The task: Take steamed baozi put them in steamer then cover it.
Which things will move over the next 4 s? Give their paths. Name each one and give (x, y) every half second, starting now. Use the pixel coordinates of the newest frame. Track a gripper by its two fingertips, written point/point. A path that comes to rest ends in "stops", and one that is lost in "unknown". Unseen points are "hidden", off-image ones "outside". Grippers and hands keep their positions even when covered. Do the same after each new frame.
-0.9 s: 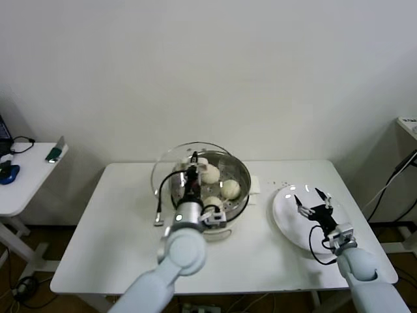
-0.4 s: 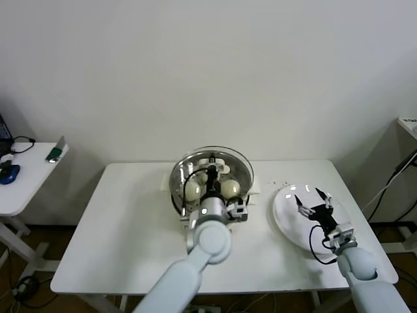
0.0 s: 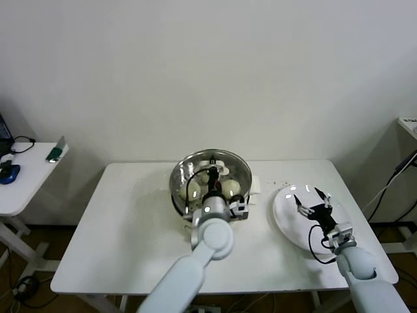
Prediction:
robot's left gripper: (212, 155)/(212, 157) (210, 156)/(210, 158) (212, 158)/(212, 160) (212, 159)/(212, 161) (210, 157)/(211, 166) (202, 152)/(205, 172) (183, 151)/(191, 171) (138, 168)/(160, 184) (106, 199)/(136, 204)

